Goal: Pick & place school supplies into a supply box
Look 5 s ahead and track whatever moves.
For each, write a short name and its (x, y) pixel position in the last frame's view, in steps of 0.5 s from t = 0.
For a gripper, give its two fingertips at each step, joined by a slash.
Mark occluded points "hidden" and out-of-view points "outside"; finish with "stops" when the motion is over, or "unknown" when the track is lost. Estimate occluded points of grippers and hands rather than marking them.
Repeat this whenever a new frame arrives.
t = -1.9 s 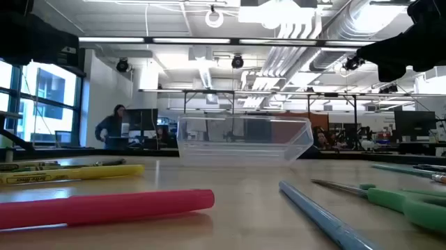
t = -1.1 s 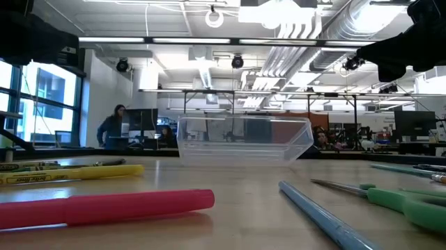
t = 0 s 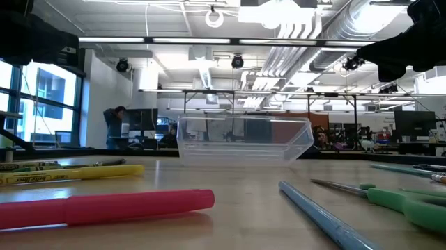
robot's left gripper: (66, 41)/(60, 40) (66, 41)/(60, 40) (66, 41)/(60, 40) (60, 40)/(54, 37) (55, 37)/(48, 34) (87, 35)/(84, 32) (101, 42)/(99, 39) (113, 27)/(112, 26) (128, 12)/(128, 11) outside outside
robot's right gripper: (359, 53)/(359, 53) (359, 53)/(359, 53) (359, 53)/(359, 53) (359, 53)/(359, 53) (355, 57)/(355, 57) (356, 49)/(356, 49) (349, 30)/(349, 31) (323, 49)/(321, 51) (295, 64)/(291, 64) (289, 53)/(285, 55) (287, 59)/(283, 62)

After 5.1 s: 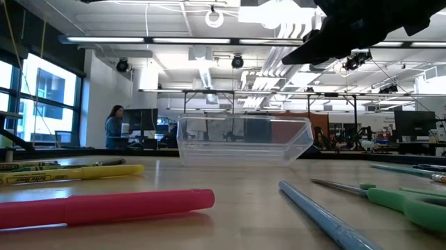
green-handled scissors: (403, 201) (403, 201) (403, 201) (403, 201) (403, 201) (403, 201) (403, 201) (403, 201) (411, 202) (348, 193) (311, 169)
light blue pencil: (328, 219) (328, 219) (328, 219) (328, 219) (328, 219) (328, 219) (328, 219) (328, 219) (328, 219) (287, 219) (258, 219)
robot's left gripper: outside outside outside outside (133, 2)/outside (133, 5)/outside (133, 5)/outside (133, 7)/(133, 1) (133, 7)/(133, 1) (132, 10)/(132, 4) (132, 10)/(132, 5)
robot's right gripper: (287, 59)/(283, 62) (287, 54)/(282, 57) (282, 68)/(269, 70) (351, 63)/(318, 60) outside/(421, 133) outside outside outside outside (387, 224)/(381, 221) (340, 216)/(326, 211)

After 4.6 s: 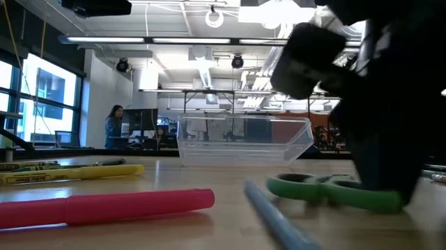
green-handled scissors: (332, 191) (305, 164) (279, 137) (270, 75) (266, 88) (257, 95) (233, 92) (240, 114) (246, 153) (246, 162) (246, 163)
clear plastic supply box: (244, 141) (244, 141) (244, 141) (244, 141) (244, 141) (245, 141) (246, 141) (250, 142) (255, 148) stops
light blue pencil: (277, 219) (253, 219) (229, 219) (219, 219) stops
robot's left gripper: (132, 10)/(132, 5) (132, 10)/(132, 5) (132, 10)/(132, 5) (132, 10)/(132, 5) (132, 9)/(132, 3) (132, 9)/(132, 3) (132, 9)/(132, 3) (132, 9)/(132, 3) (132, 9)/(132, 3) (132, 9)/(132, 3) (127, 38)/(127, 30)
robot's right gripper: (363, 218)/(360, 217) (340, 217)/(324, 211) (308, 186)/(304, 185) (249, 62)/(249, 62) (254, 81)/(253, 80) (242, 74)/(241, 74) (216, 82)/(216, 81) (219, 107)/(218, 107) (230, 140)/(226, 139) (212, 120)/(209, 116) (240, 82)/(236, 81)

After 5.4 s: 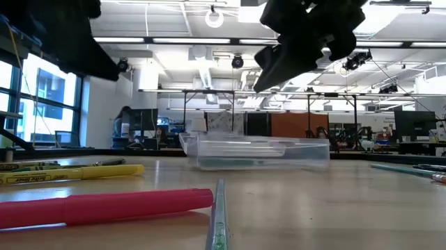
orange pencil: (15, 163) (15, 163) (15, 163) (15, 163) (15, 163) (15, 163) (15, 163) (15, 163) (16, 160) (18, 145) (20, 130)
robot's left gripper: (119, 80)/(120, 72) (86, 126)/(89, 120) (54, 140)/(58, 138) (43, 142)/(49, 142) (51, 151)/(59, 150) (43, 168)/(53, 170) (42, 167)/(52, 168) (57, 168)/(66, 169) (49, 170)/(56, 171) (64, 170)/(67, 170) (67, 160)/(68, 159)
robot's right gripper: (263, 87)/(258, 89) (261, 89)/(256, 91) (260, 89)/(255, 90) (260, 89)/(255, 90) (260, 88)/(256, 89) (260, 88)/(255, 89) (259, 87)/(254, 88) (253, 81)/(249, 82) (255, 77)/(251, 80) stops

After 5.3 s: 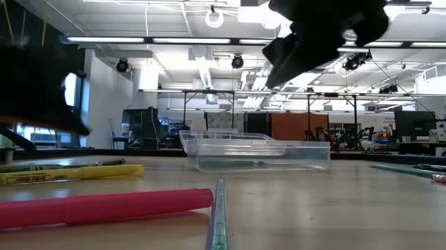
orange pencil: (21, 122) (123, 82) (208, 99) (236, 123) (244, 143) (249, 156) stops
robot's left gripper: (91, 129)/(93, 129) (200, 83)/(201, 82) (273, 114)/(275, 113) (295, 137)/(299, 136) (292, 146)/(299, 143) (301, 138)/(308, 135) (305, 129)/(307, 129) (247, 79)/(251, 80) (219, 21)/(220, 21) (206, 20)/(212, 21) (202, 21)/(209, 22)
robot's right gripper: (277, 82)/(271, 84) (298, 51)/(288, 55) (296, 17)/(284, 22) (296, 19)/(284, 24) (296, 19)/(284, 25) (297, 20)/(285, 26) (298, 71)/(291, 72) (322, 96)/(319, 95) (405, 101)/(405, 101) outside outside

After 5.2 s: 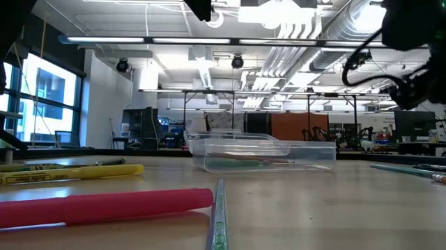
black pen: (433, 168) (413, 156) (379, 143) (311, 134) (270, 143) (268, 164) stops
teal pencil: (407, 171) (393, 170) (378, 170) (361, 171) (348, 171) stops
robot's left gripper: (202, 21)/(209, 22) (203, 21)/(209, 22) (195, 7)/(202, 8) (196, 4)/(203, 4) (196, 4)/(203, 4) (196, 4)/(203, 4) (194, 6)/(200, 5) outside (70, 57)/(77, 53) (39, 110)/(37, 103) (38, 145)/(34, 141)
robot's right gripper: outside outside (400, 137)/(400, 137) (301, 105)/(301, 105) (297, 154)/(296, 154) (293, 151)/(286, 146) (291, 100)/(286, 99) (301, 83)/(297, 83) (304, 91)/(301, 91) (279, 55)/(278, 58) (277, 50)/(275, 54)

